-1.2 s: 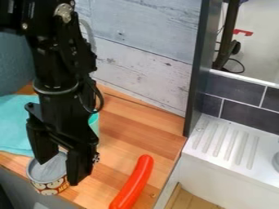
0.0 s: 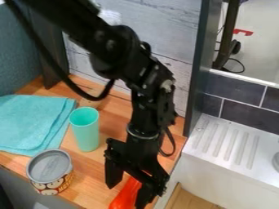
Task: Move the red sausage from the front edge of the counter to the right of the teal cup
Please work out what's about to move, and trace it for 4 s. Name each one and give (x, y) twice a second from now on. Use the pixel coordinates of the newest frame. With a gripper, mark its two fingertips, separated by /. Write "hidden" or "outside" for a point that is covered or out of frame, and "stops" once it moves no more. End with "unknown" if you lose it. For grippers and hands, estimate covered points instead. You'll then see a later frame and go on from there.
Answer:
red sausage: (134, 185) (138, 187) (136, 182) (132, 170) (128, 157) (125, 147) (122, 145) (121, 147) (121, 147)
black robot gripper: (114, 185)/(140, 206) (117, 197)/(140, 207) (116, 192)/(135, 206) (113, 179)/(131, 193) (110, 167)/(128, 179) (107, 157)/(124, 168) (104, 155)/(121, 166) (101, 157)/(125, 171) (89, 143)/(119, 158)

